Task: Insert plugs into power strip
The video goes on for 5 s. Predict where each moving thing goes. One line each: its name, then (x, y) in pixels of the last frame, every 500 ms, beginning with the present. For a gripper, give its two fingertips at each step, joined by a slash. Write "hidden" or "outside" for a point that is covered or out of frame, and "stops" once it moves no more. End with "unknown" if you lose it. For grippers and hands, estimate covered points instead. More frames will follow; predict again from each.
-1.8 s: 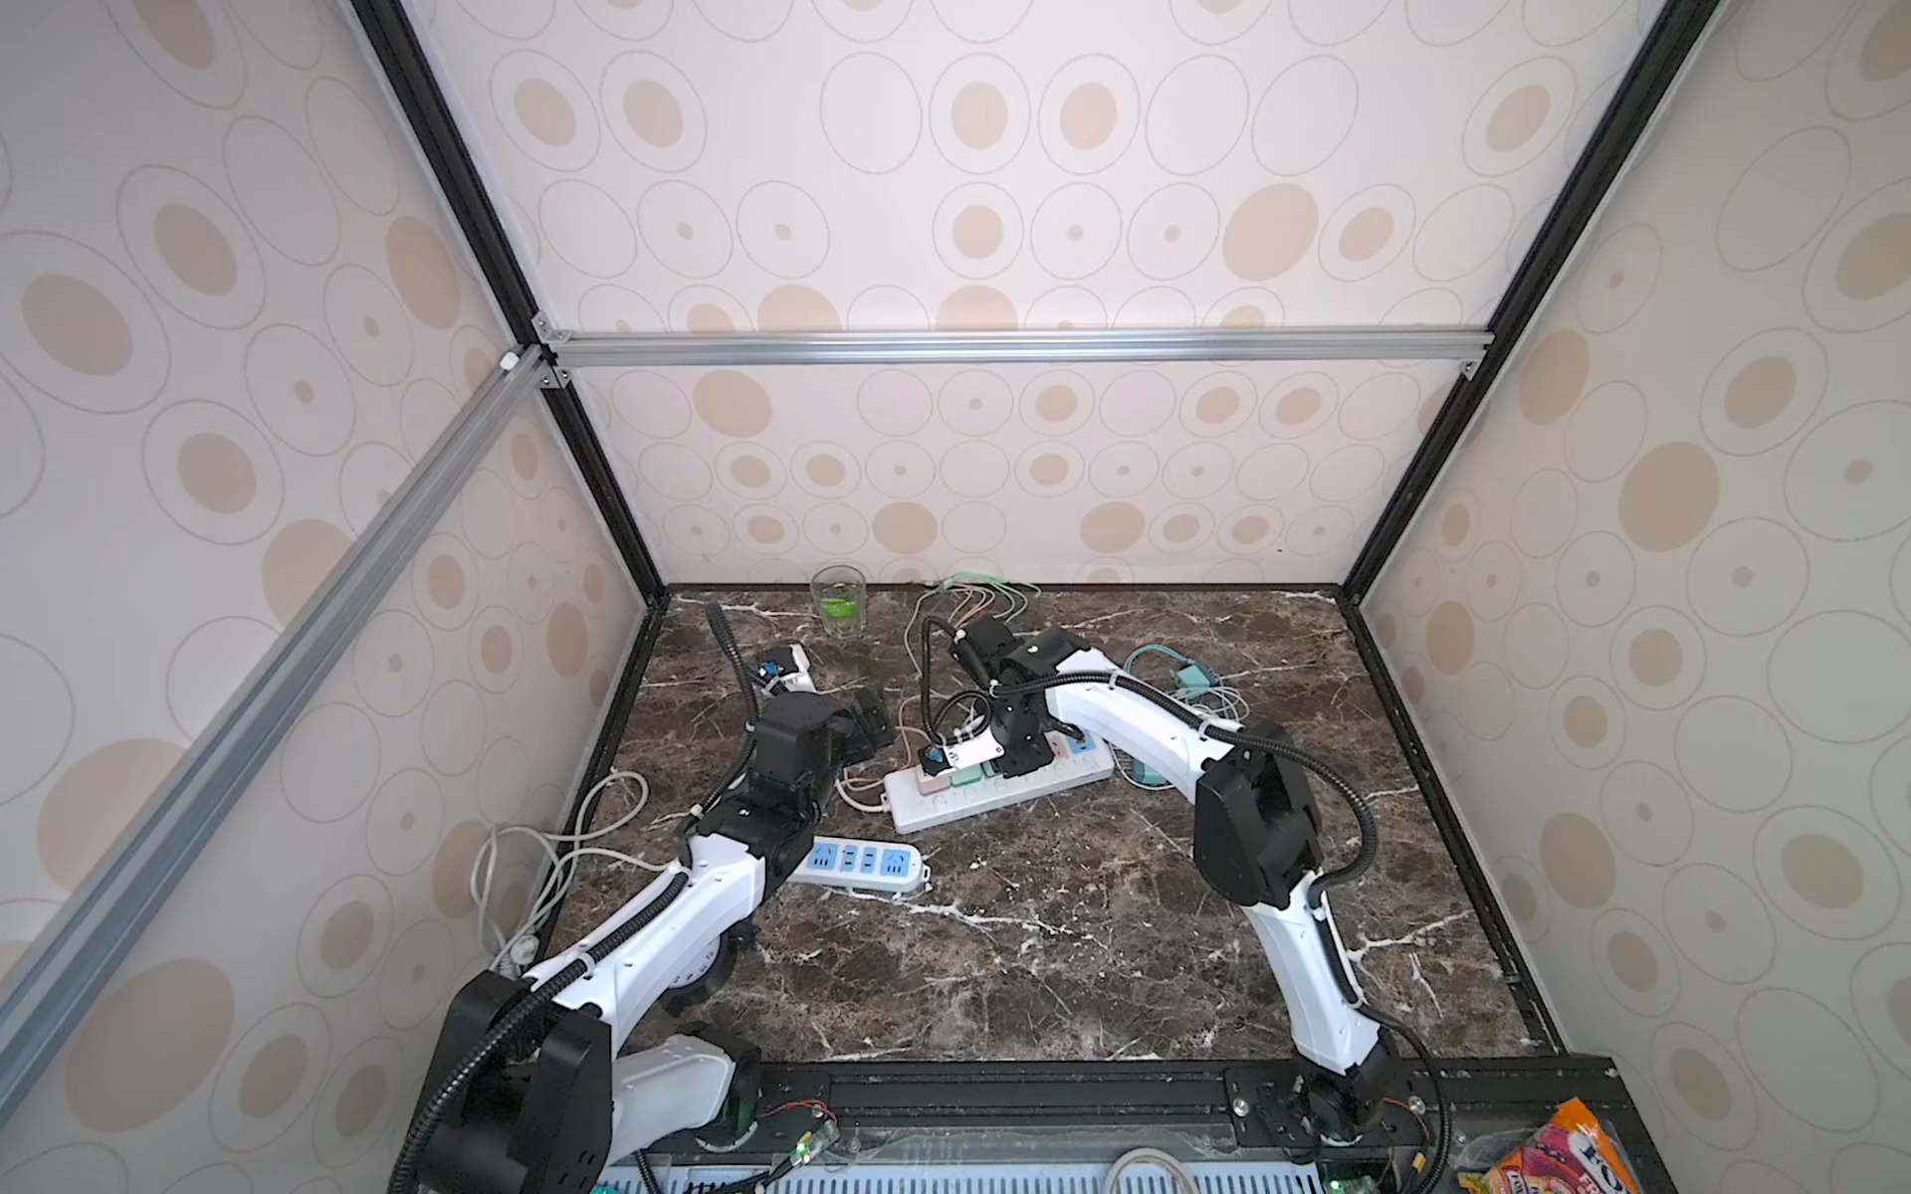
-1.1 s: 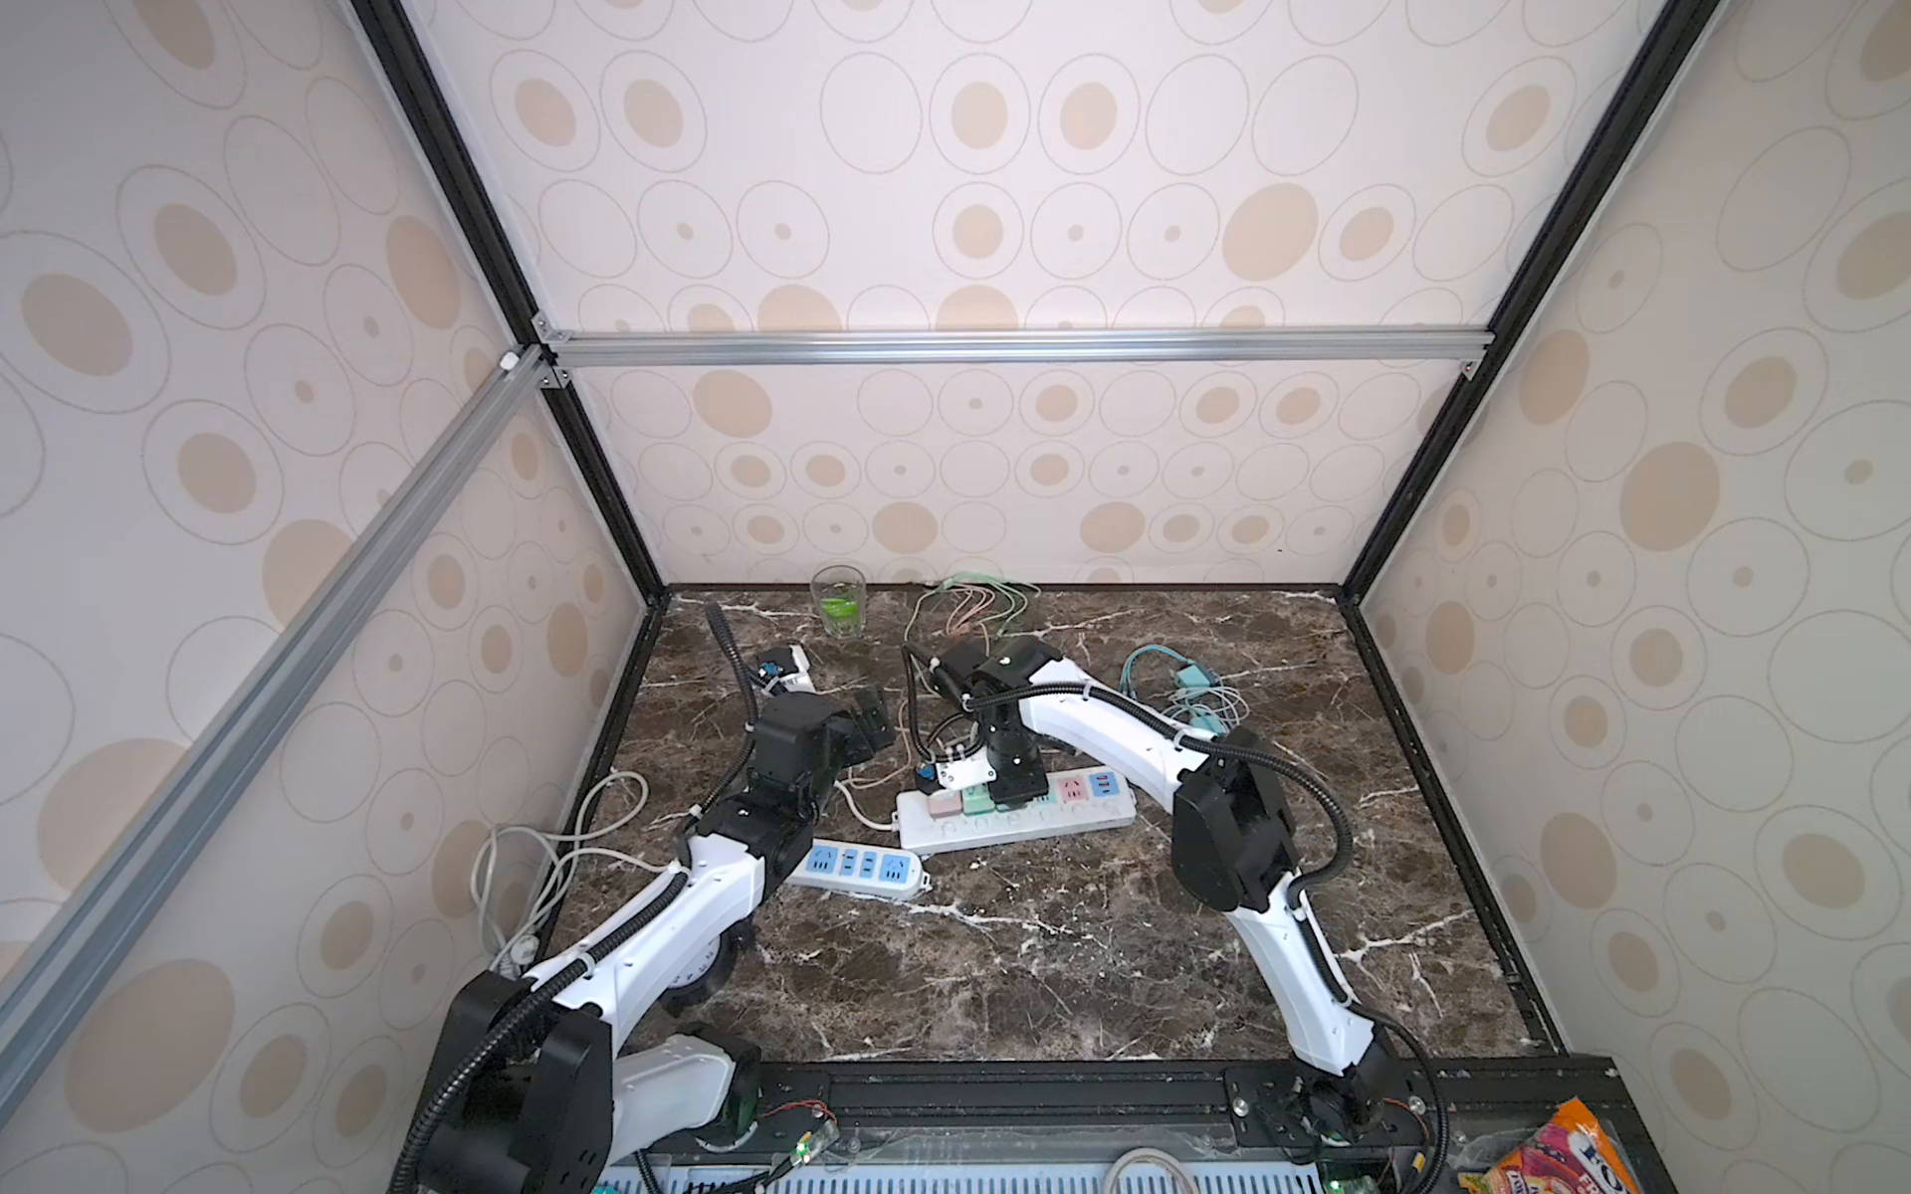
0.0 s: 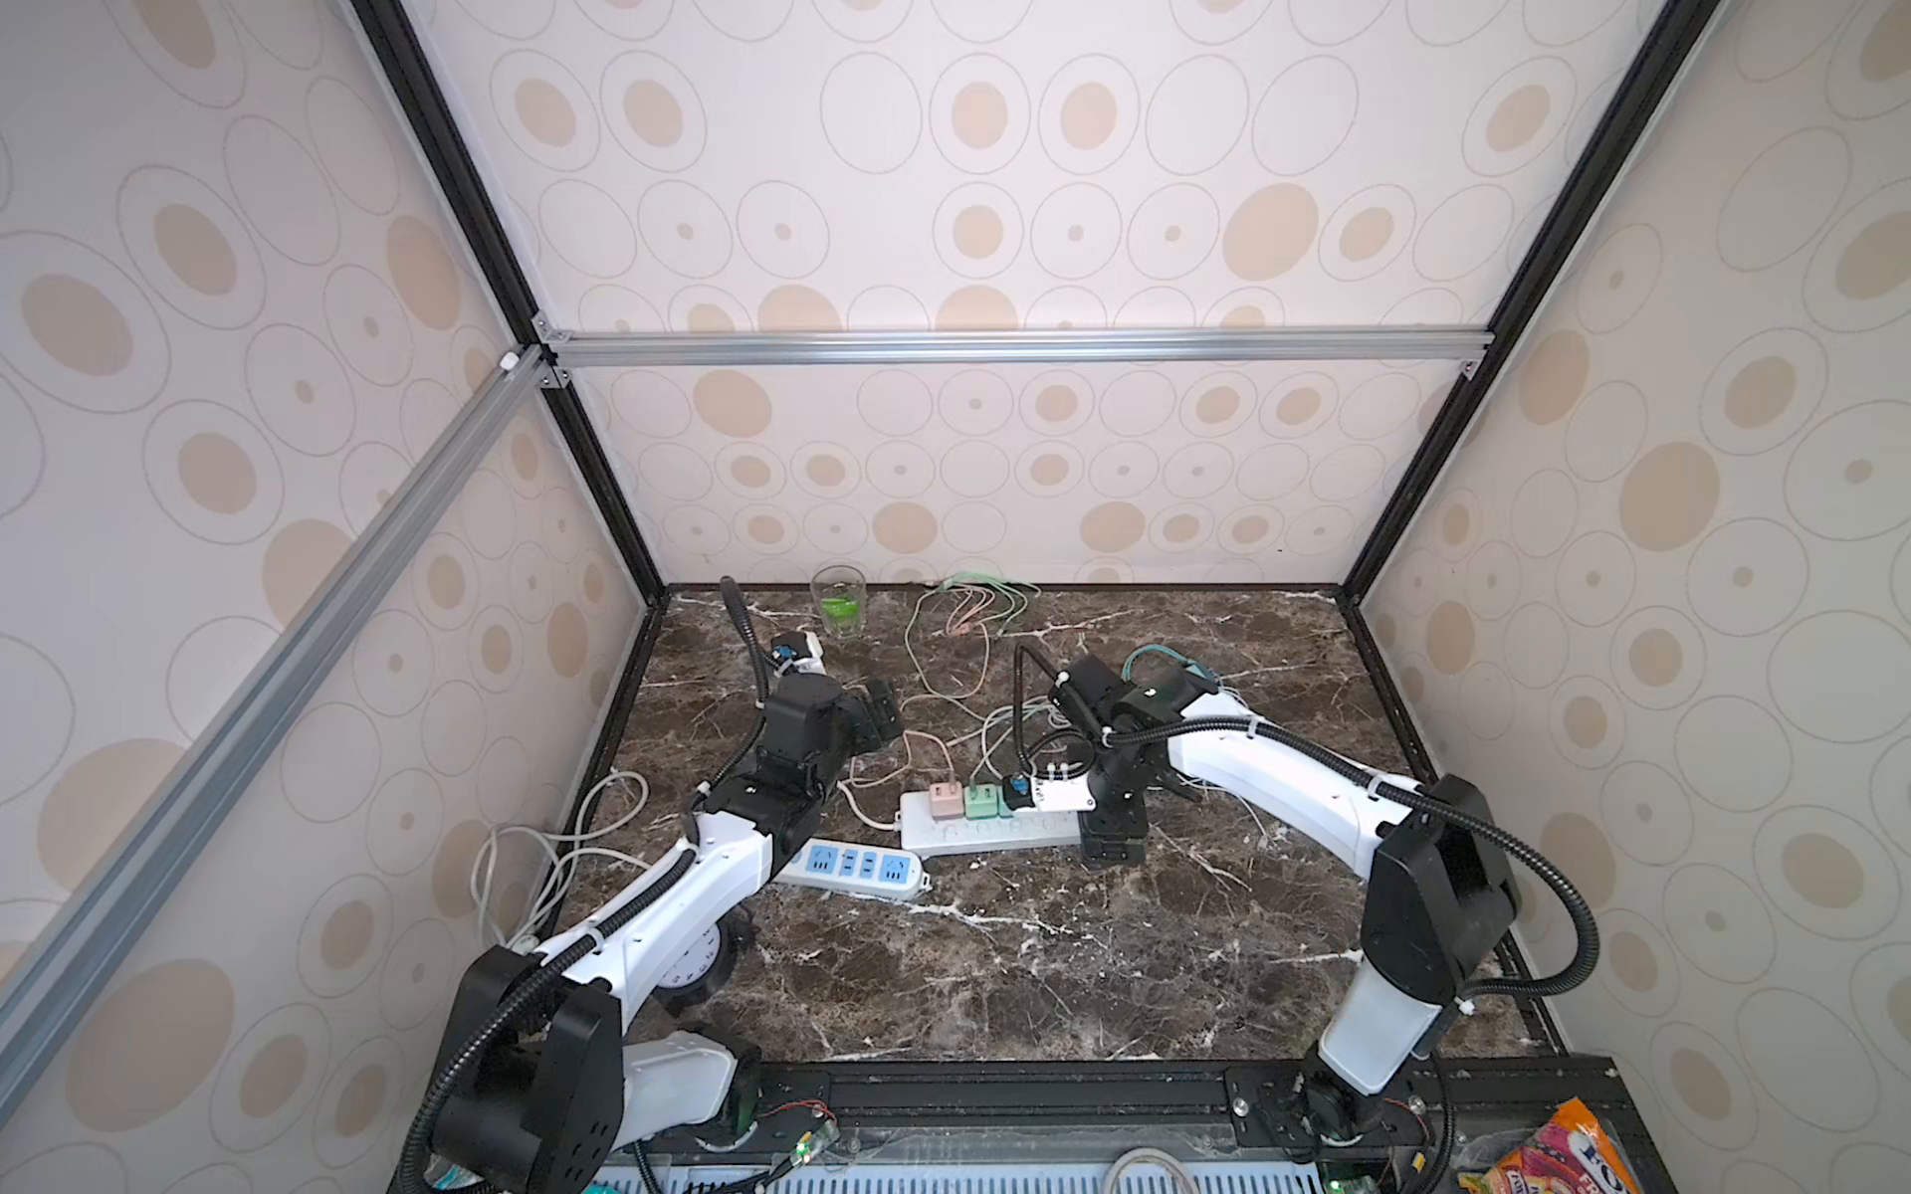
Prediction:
left gripper: (881, 687)/(899, 725) (921, 676)/(935, 719) stops
right gripper: (1090, 860)/(1138, 860) (1107, 772)/(1140, 794) (1176, 707)/(1189, 742) (1236, 721)/(1250, 763) (1211, 747)/(1234, 790) (1159, 751)/(1183, 792) (1165, 743)/(1188, 779) (1202, 741)/(1224, 780) (1176, 739)/(1200, 780) (1135, 726)/(1163, 762) (1120, 743)/(1153, 778)

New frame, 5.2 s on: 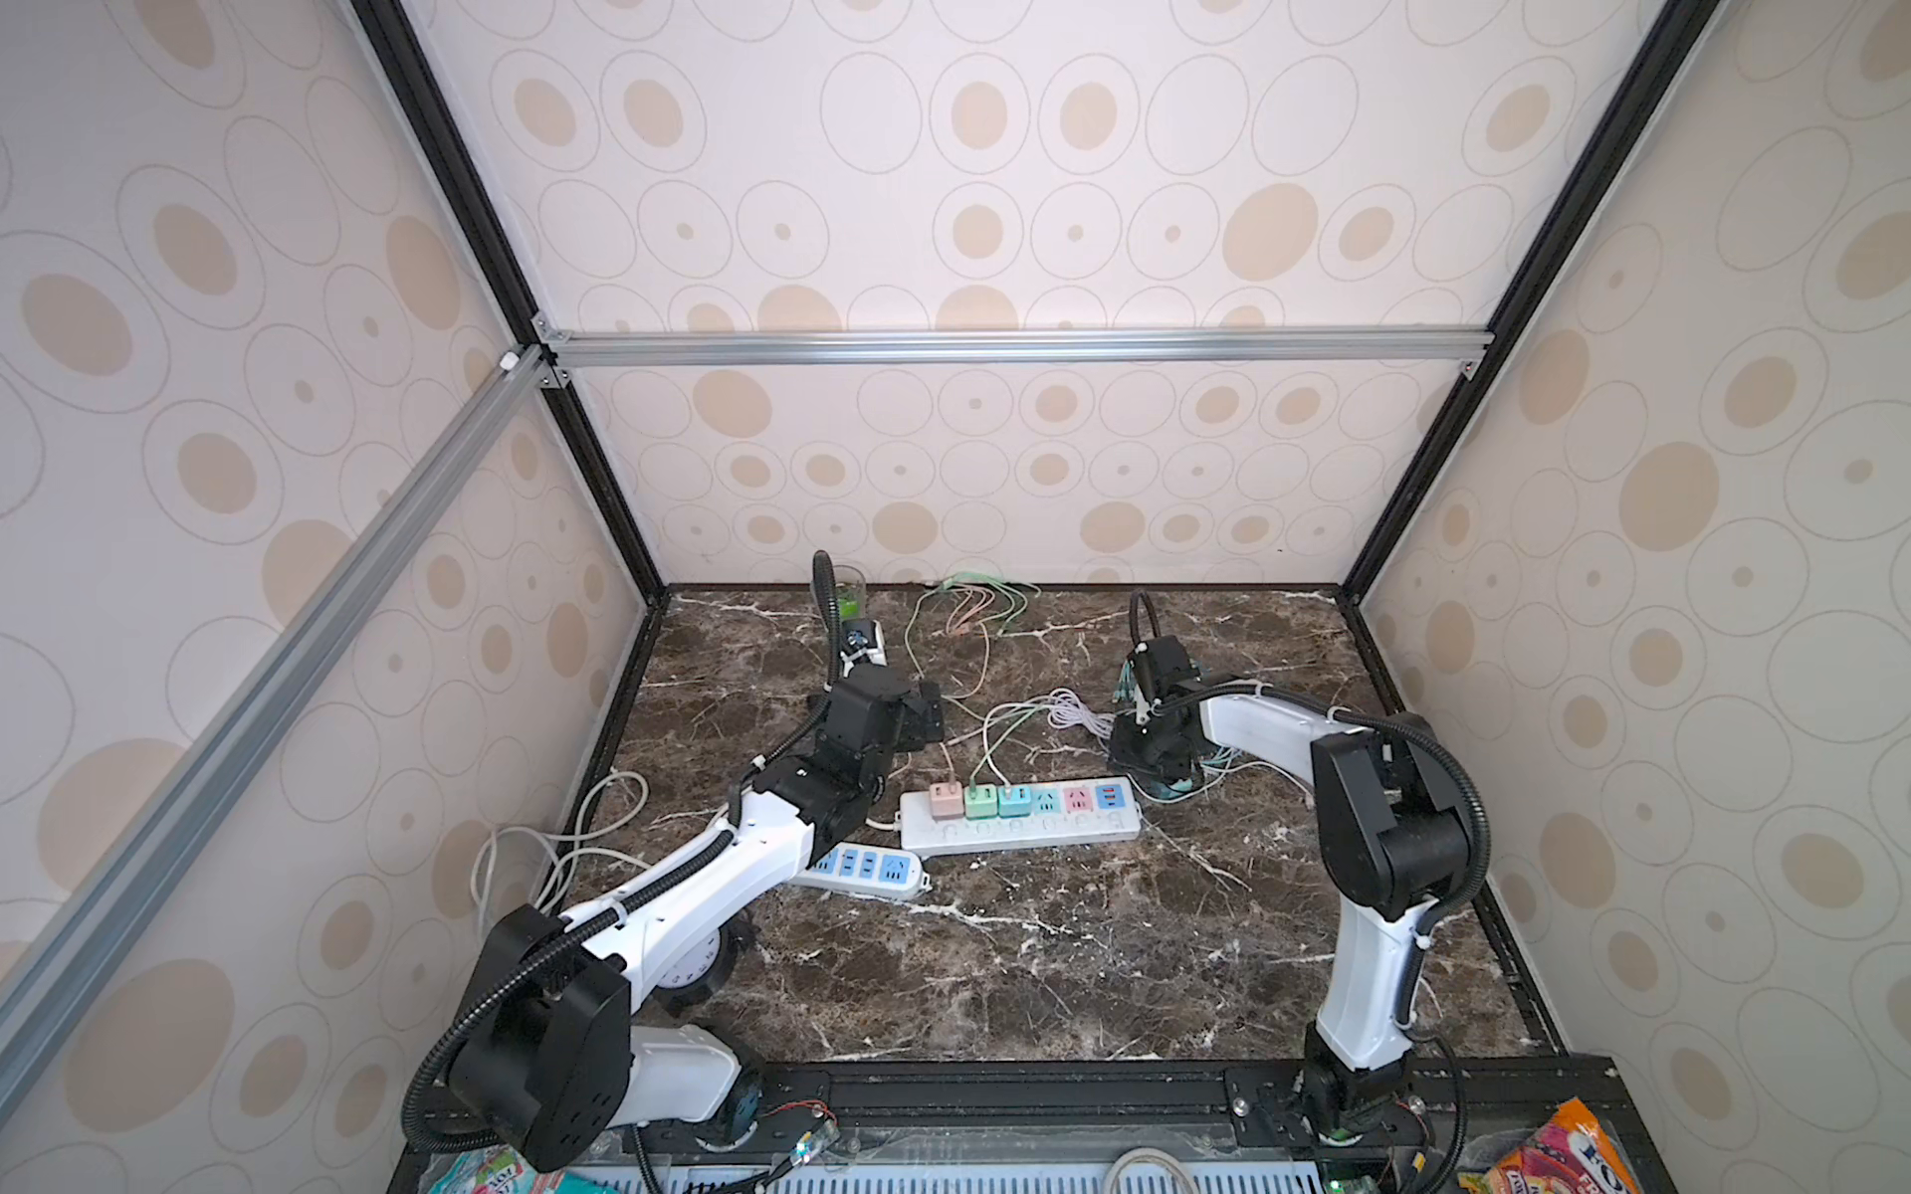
teal plug with teal cable: (1156, 776) (1176, 791) (1188, 797) hidden hidden hidden hidden (1188, 734) (1167, 722) (1145, 709) (1123, 700)
left gripper: (932, 684)/(944, 728) (938, 696)/(947, 737) (938, 696)/(947, 737) (938, 696)/(947, 737) (938, 696)/(947, 737) (935, 698)/(944, 740) (935, 698)/(944, 740) (947, 693)/(952, 737) (999, 674)/(1001, 720) (1052, 656)/(1049, 703) (1082, 643)/(1078, 691)
right gripper: (1114, 749)/(1150, 785) (1141, 761)/(1179, 791) (1158, 767)/(1206, 794) (1156, 768)/(1207, 795) (1161, 787)/(1209, 814) (1165, 788)/(1215, 815) (1176, 764)/(1218, 785) (1153, 698)/(1176, 725) (1140, 707)/(1166, 733) (1127, 715)/(1156, 741) (1112, 716)/(1142, 745)

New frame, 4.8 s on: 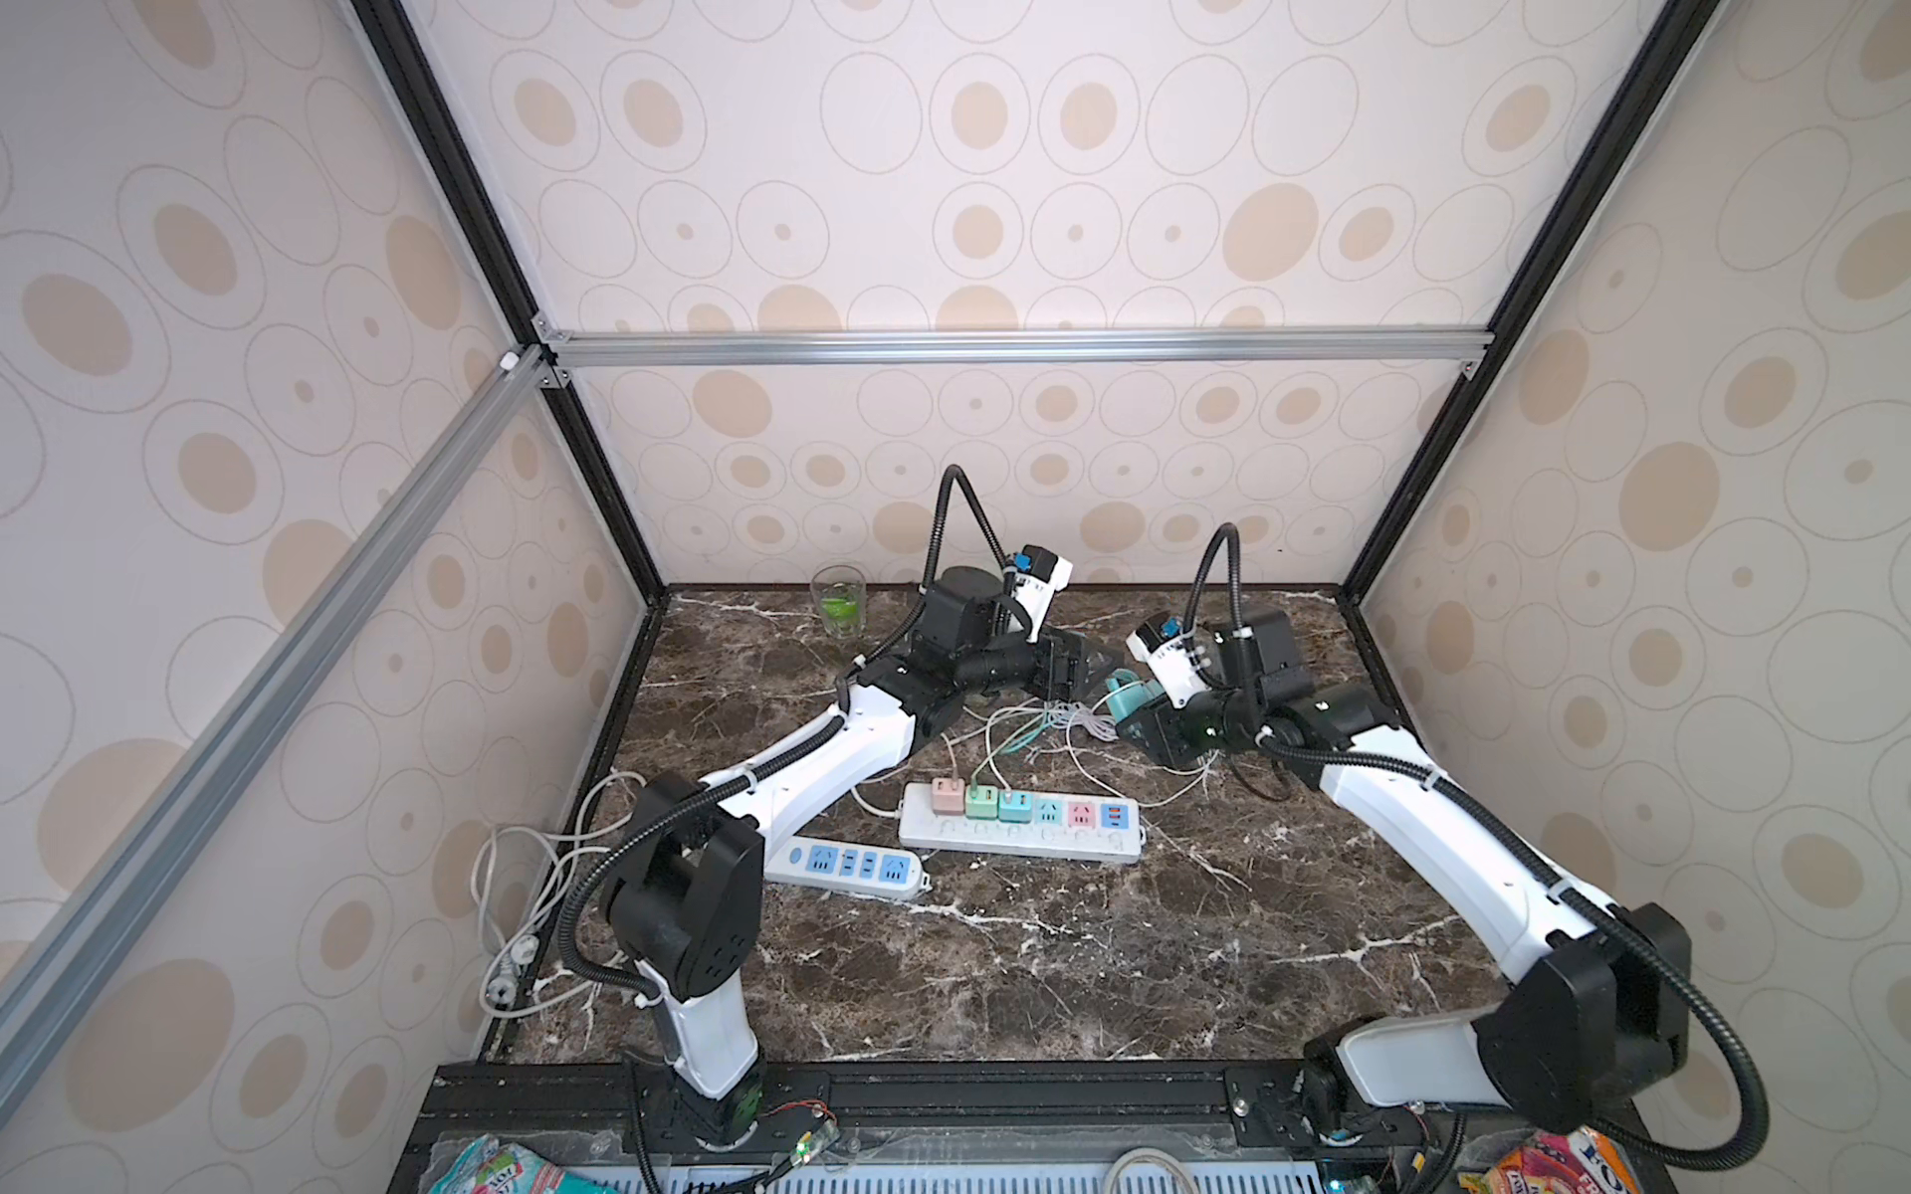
teal plug with teal cable: (1132, 701) (1113, 696) (1108, 685) (1108, 675) (1109, 668) (1112, 664) (1107, 654) (1166, 546) (1212, 444) (1178, 506) (1144, 587)
left gripper: (1084, 645)/(1078, 693) (1081, 643)/(1079, 690) (1082, 656)/(1076, 699) (1075, 698)/(1051, 734) (1102, 705)/(1073, 745) (1091, 694)/(1061, 737) (1116, 690)/(1086, 725) (1178, 718)/(1141, 746) (1216, 746)/(1179, 776) (1196, 759)/(1163, 788) (1132, 702)/(1097, 743)
right gripper: (1120, 719)/(1150, 746) (1103, 712)/(1133, 741) (1095, 703)/(1126, 729) (1093, 696)/(1126, 719) (1097, 688)/(1129, 712) (1100, 683)/(1129, 707) (1096, 670)/(1125, 694) (1154, 562)/(1178, 592) (1194, 461)/(1215, 496) (1164, 520)/(1186, 547) (1133, 600)/(1158, 625)

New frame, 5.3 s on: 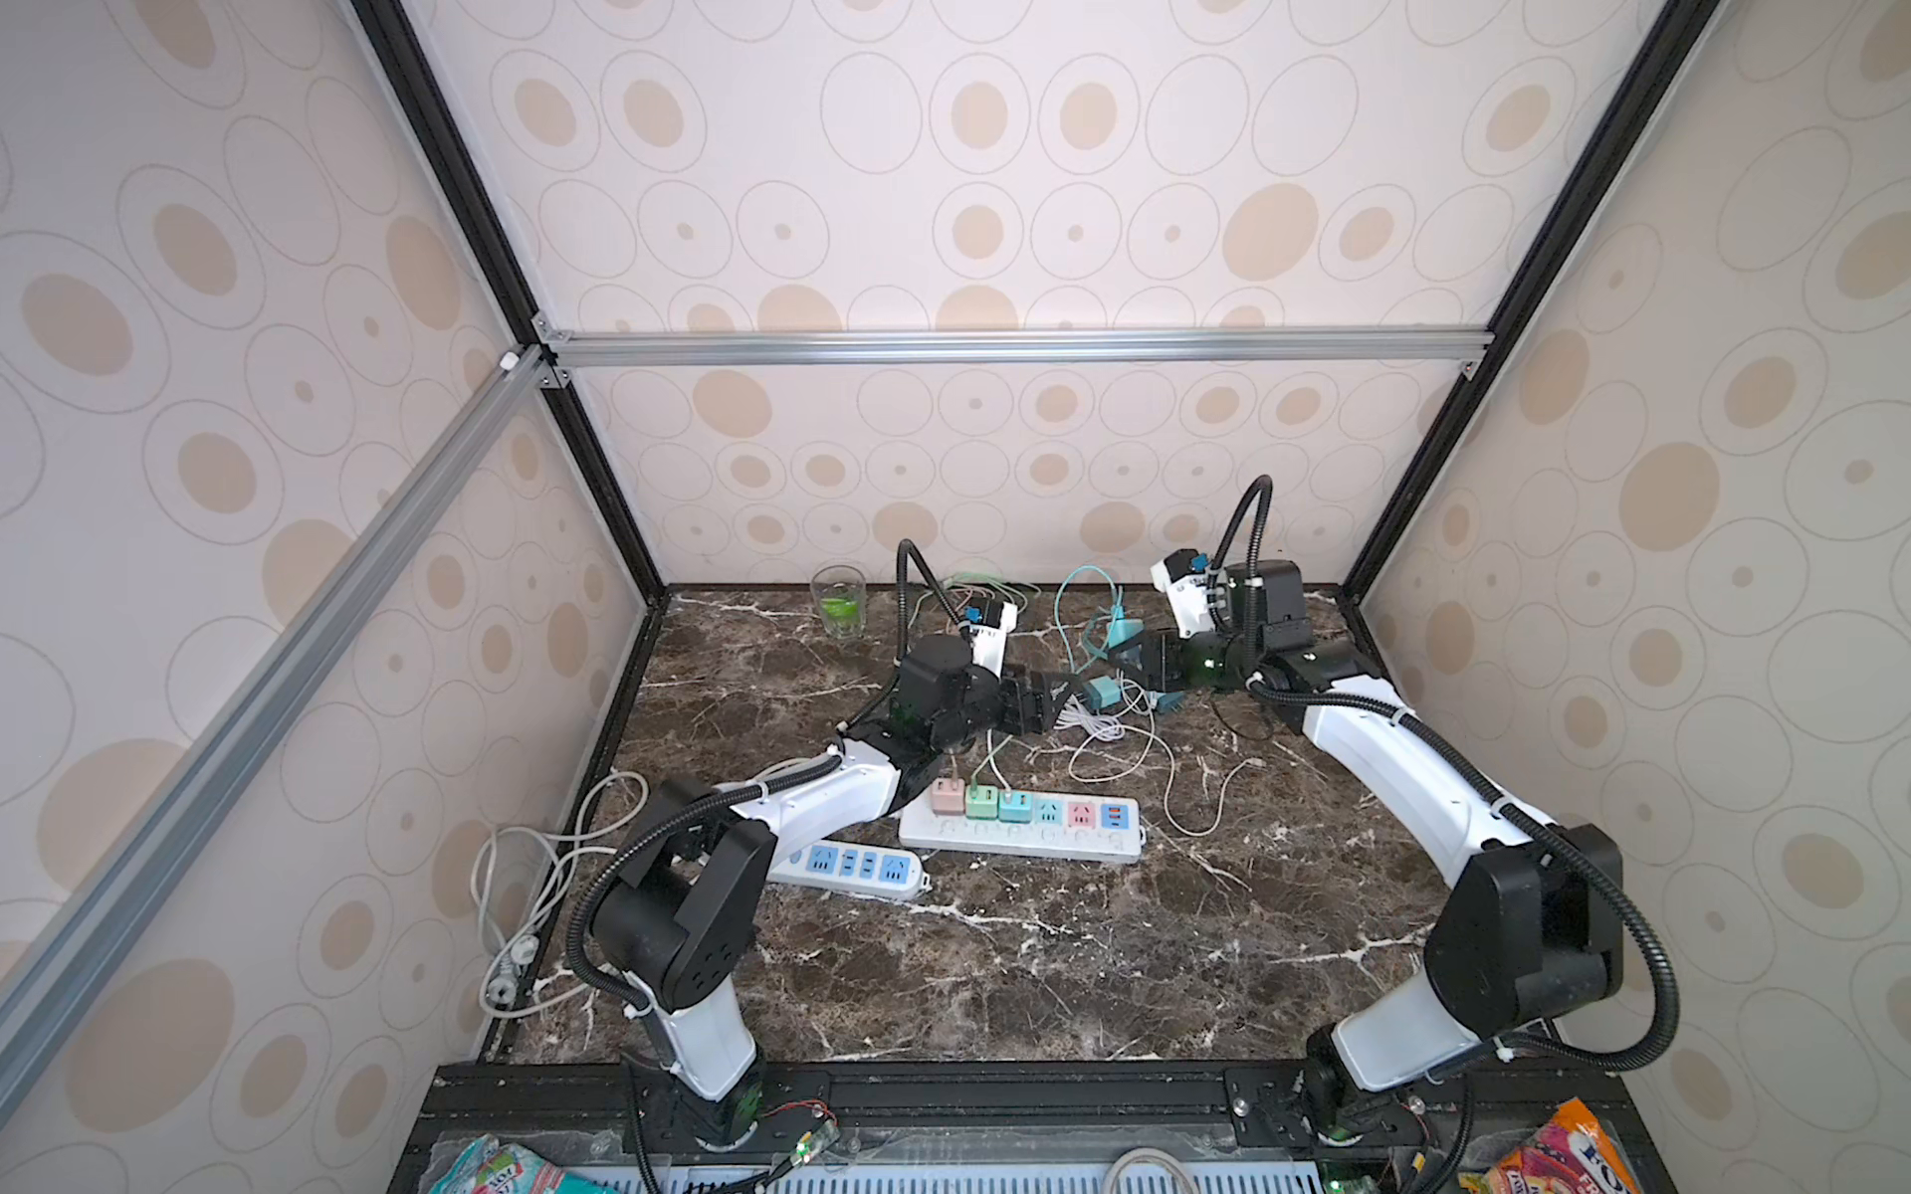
teal plug with teal cable: (1123, 636) (1105, 663) (1097, 666) (1099, 678) (1101, 689) (1102, 693) (1090, 693) hidden hidden (1039, 698) (1038, 697)
left gripper: (1093, 669)/(1057, 716) (1069, 684)/(1042, 725) (1071, 681)/(1046, 722) (1070, 661)/(1046, 697) (1015, 617)/(1001, 650) (923, 580)/(926, 616) (954, 597)/(945, 641) (1030, 659)/(1009, 689) (1029, 670)/(1008, 699) (1028, 682)/(1007, 709) (1024, 685)/(1003, 712)
right gripper: (1114, 648)/(1141, 672) (1096, 678)/(1126, 696) (1091, 684)/(1123, 701) (1093, 696)/(1124, 707) (1095, 707)/(1127, 711) (1095, 713)/(1126, 713) (1078, 713)/(1110, 718) (1064, 713)/(1090, 736) (1052, 709)/(1078, 732) (1041, 706)/(1065, 727) (1035, 703)/(1059, 725)

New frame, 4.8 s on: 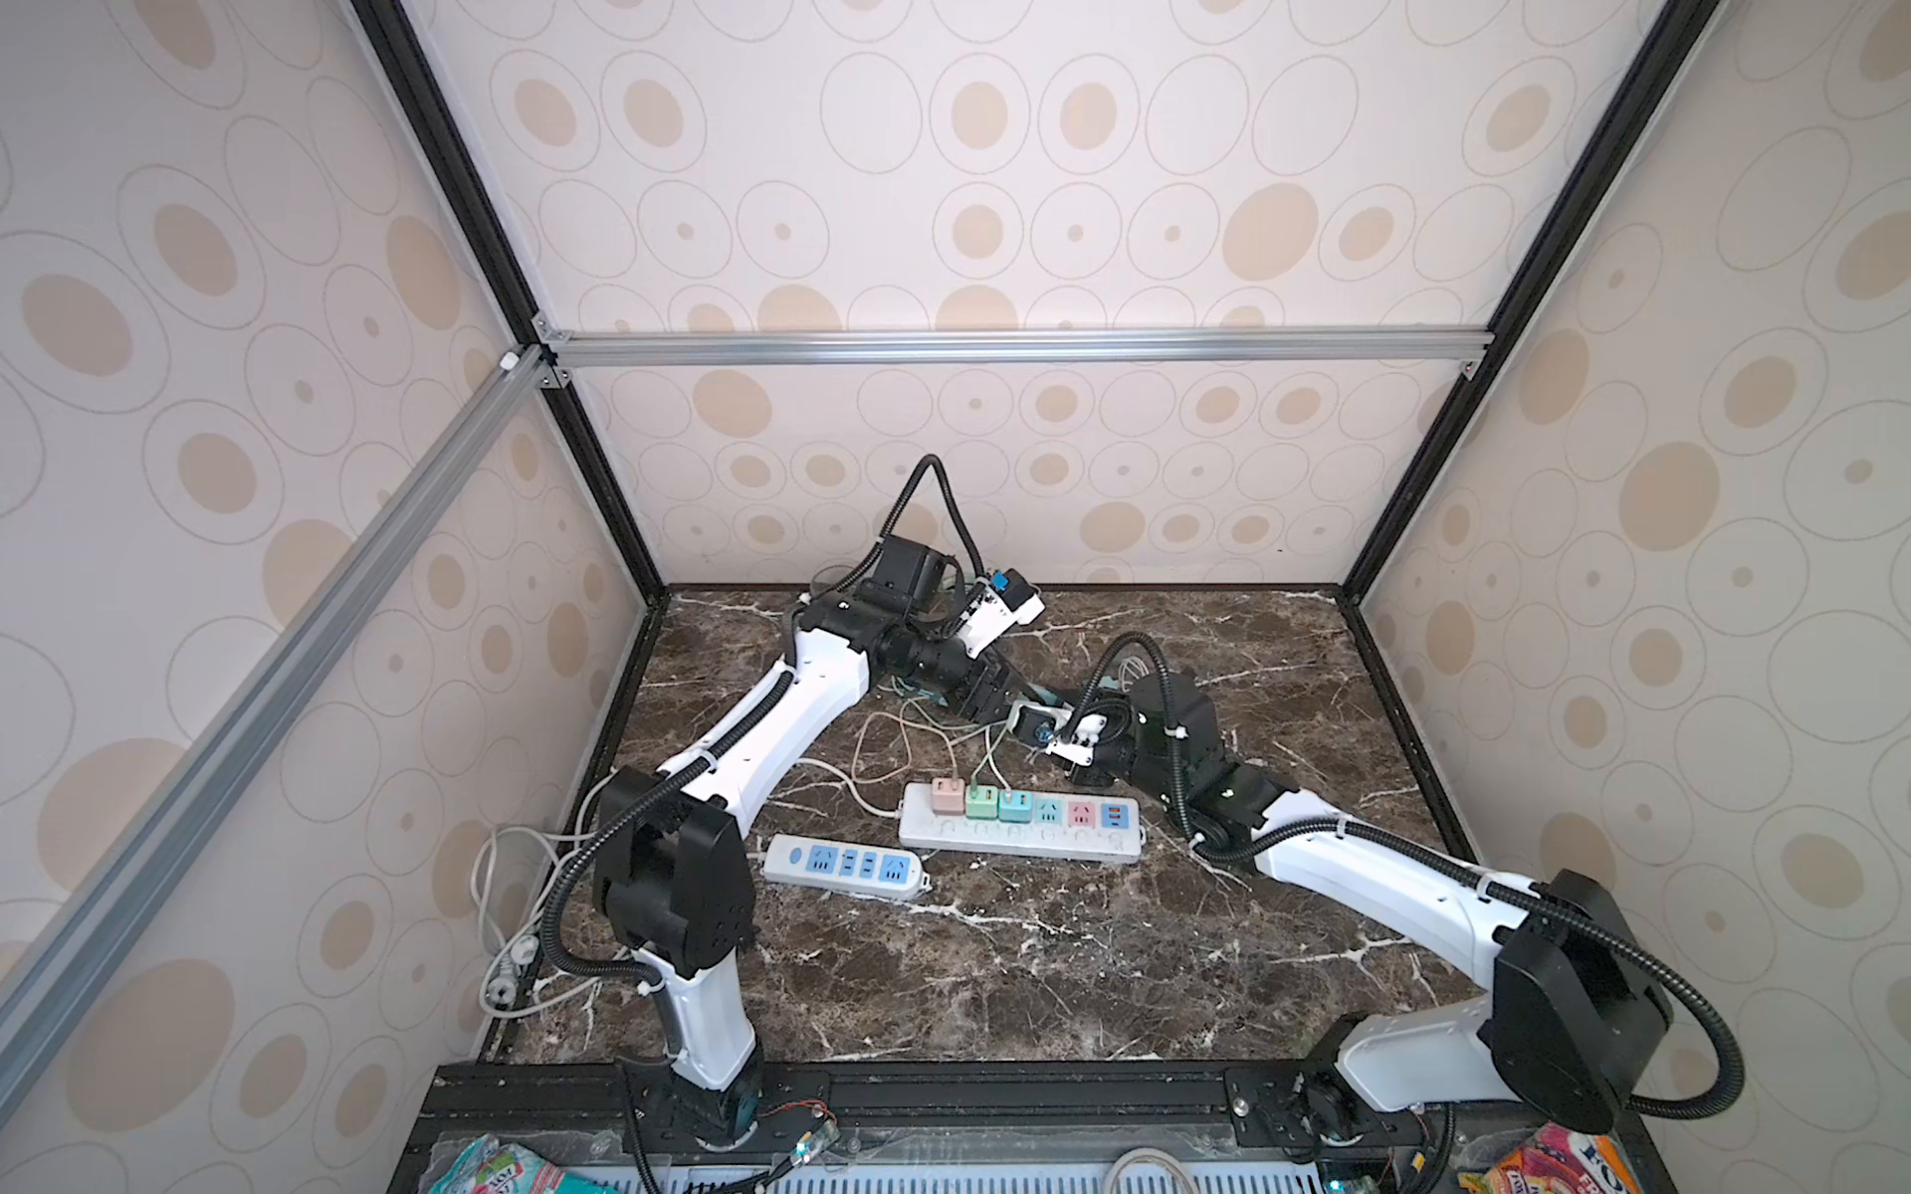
left gripper: (1027, 687)/(1006, 713) (1022, 684)/(1001, 710) (1033, 693)/(1010, 716) (1061, 727)/(1031, 742) (1076, 767)/(1041, 775) (1074, 802)/(1036, 802) (1073, 816)/(1034, 812) stops
right gripper: (1036, 704)/(1060, 725) (1037, 715)/(1062, 740) (1070, 762)/(1097, 793) (1165, 723)/(1175, 760) (1221, 705)/(1222, 746) stops

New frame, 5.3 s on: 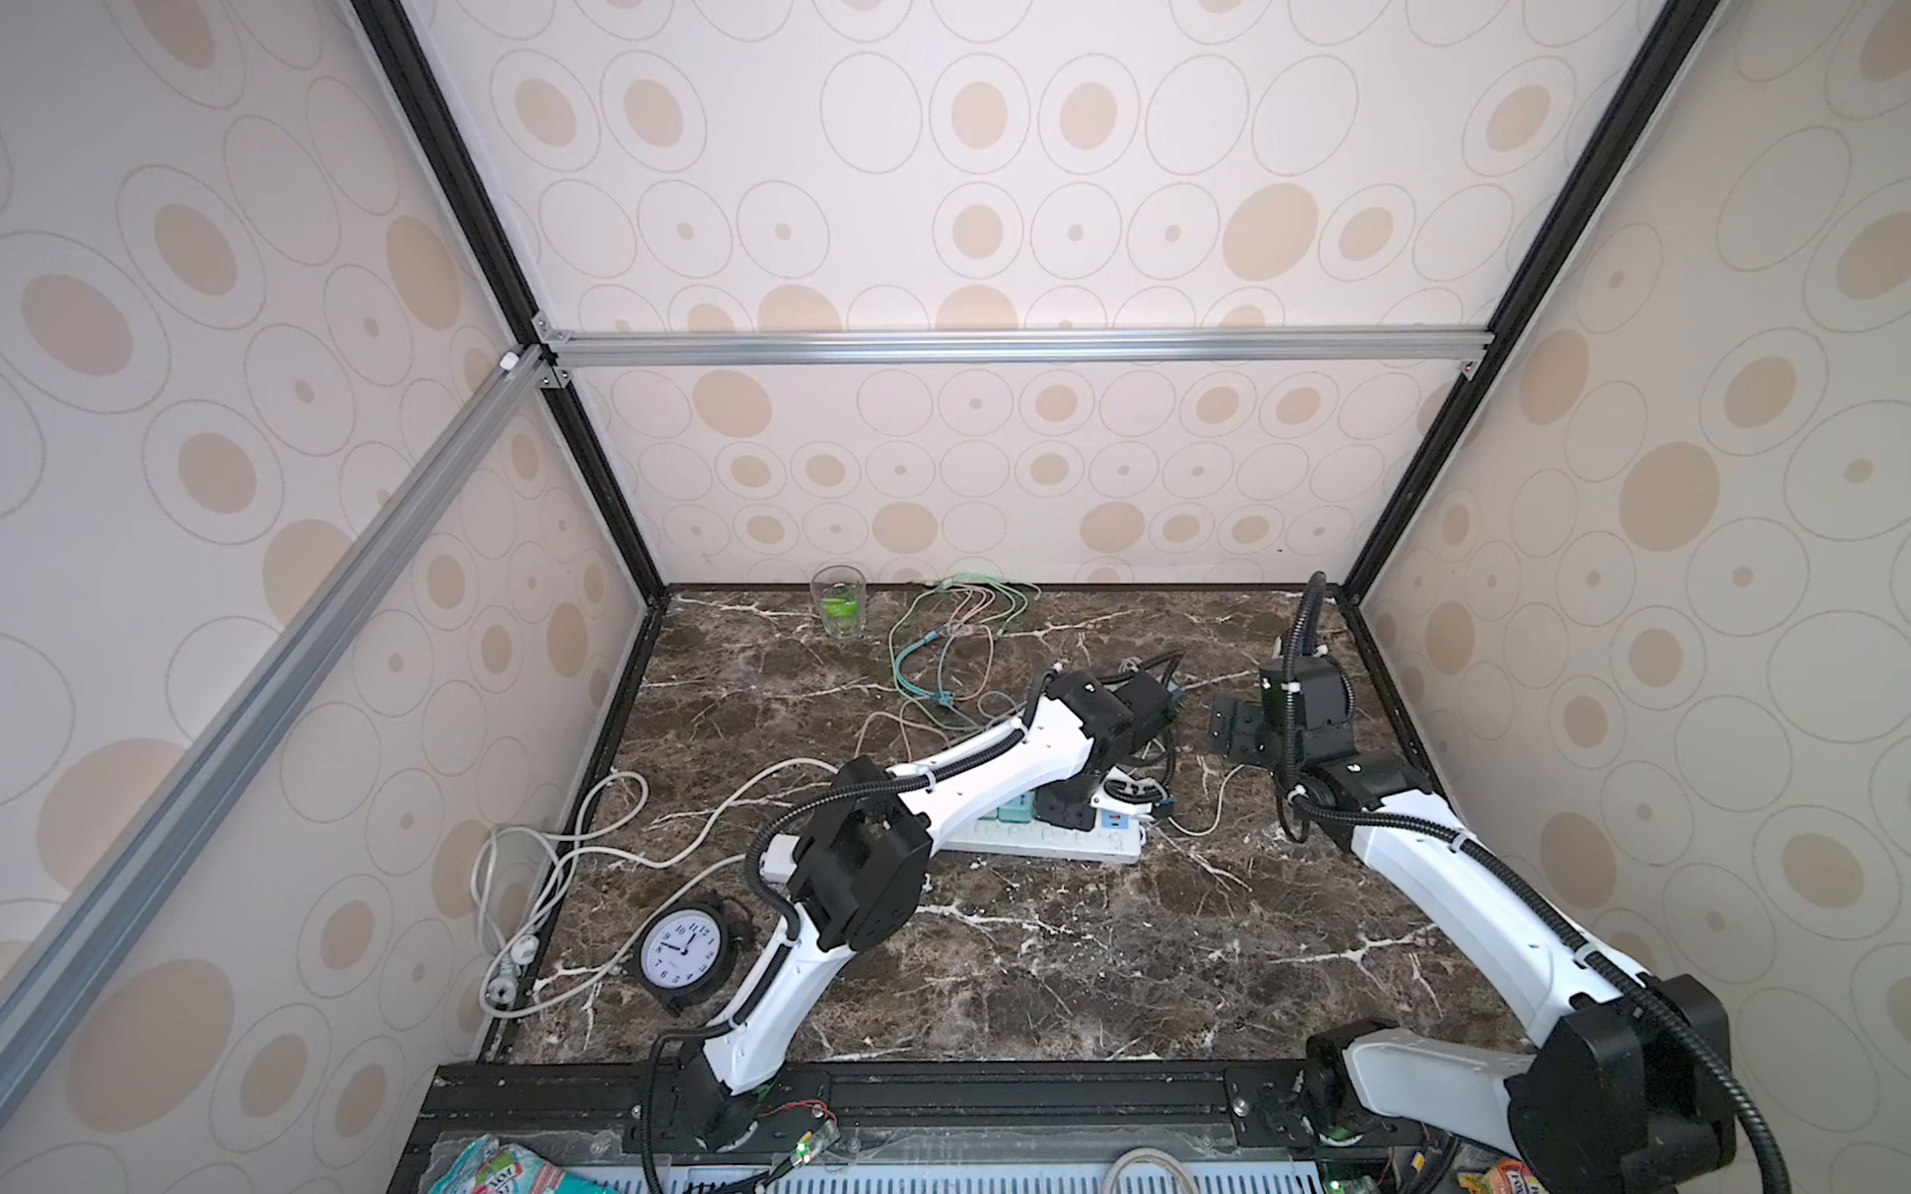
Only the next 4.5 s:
teal plug: (1162, 693) (1162, 693) (1162, 693) (1162, 693) (1162, 693) (1162, 693) (1162, 693) hidden (1293, 719) (1318, 730)
teal plug: hidden hidden hidden hidden hidden (1102, 693) (1102, 693) (1102, 693) (1179, 698) (1248, 701)
left gripper: (1084, 824)/(1045, 815) (1072, 821)/(1033, 815) (1067, 821)/(1027, 815) (1064, 819)/(1022, 814) (1060, 810)/(1018, 808) (1048, 781)/(1007, 786) (1033, 715)/(1006, 740) (1041, 742)/(1026, 790) (1100, 857)/(1072, 902) (1096, 881)/(1067, 921)
right gripper: (1221, 707)/(1221, 749) (1215, 713)/(1215, 755) (1214, 713)/(1214, 755) (1212, 713)/(1212, 755) (1208, 713)/(1209, 755) (1189, 716)/(1192, 758) (1151, 700)/(1154, 741) (1130, 672)/(1138, 707) (1217, 681)/(1236, 712) (1276, 690)/(1307, 725)

